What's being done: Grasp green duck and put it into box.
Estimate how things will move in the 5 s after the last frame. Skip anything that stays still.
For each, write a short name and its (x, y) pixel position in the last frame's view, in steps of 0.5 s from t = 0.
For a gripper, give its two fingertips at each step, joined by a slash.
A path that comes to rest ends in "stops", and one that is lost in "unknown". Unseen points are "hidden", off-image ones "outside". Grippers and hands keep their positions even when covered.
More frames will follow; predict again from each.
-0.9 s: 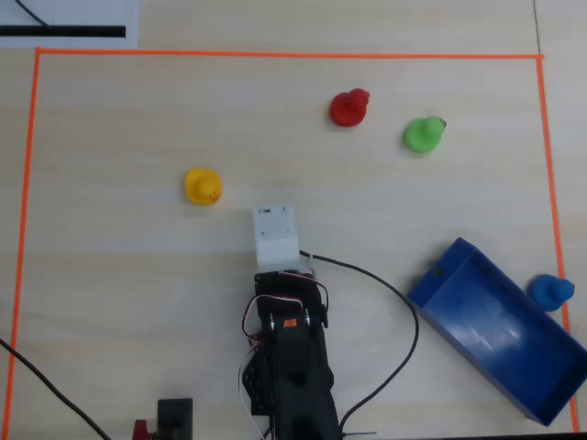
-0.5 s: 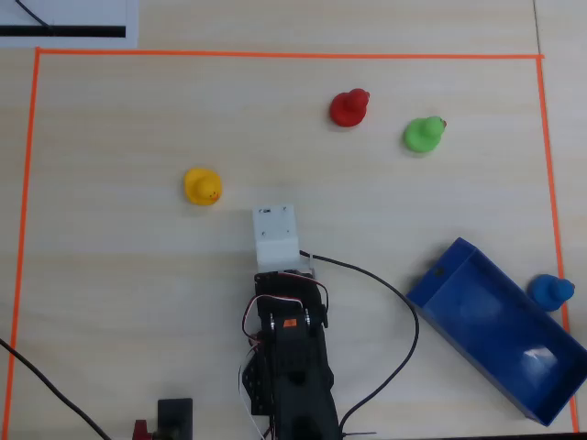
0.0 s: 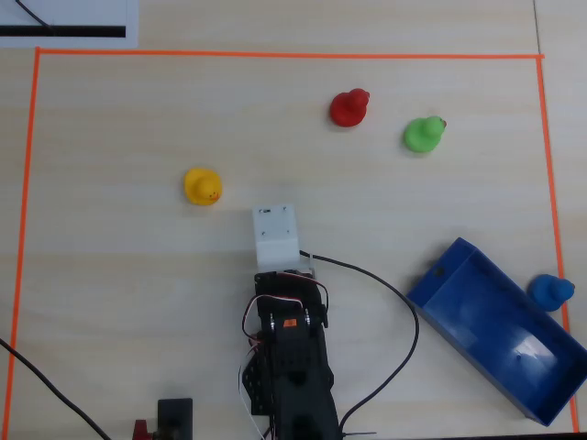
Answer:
gripper: (282, 275)/(280, 276) (282, 275)/(280, 276) (282, 276)/(281, 276) (282, 273)/(282, 273) (303, 180)/(303, 180) (437, 58)/(426, 50) (464, 129)/(438, 105) (446, 124)/(421, 109) (441, 129)/(415, 114) (443, 127)/(427, 119) (450, 132)/(445, 129)

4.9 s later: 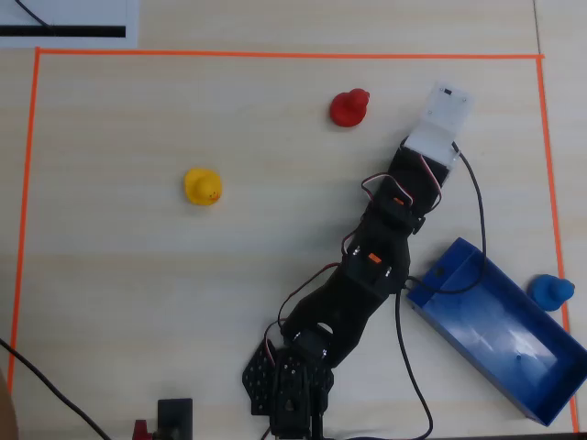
green rubber duck: hidden hidden (516, 299) hidden hidden hidden (549, 360) stops
gripper: (445, 131)/(440, 128) (482, 144)/(478, 140) (500, 301)/(498, 295) (515, 322)/(514, 317) (515, 350)/(512, 344) (513, 349)/(505, 328) (518, 253)/(516, 250) (311, 158)/(311, 158) (281, 258)/(281, 258) (284, 275)/(284, 275) (284, 274)/(279, 275)

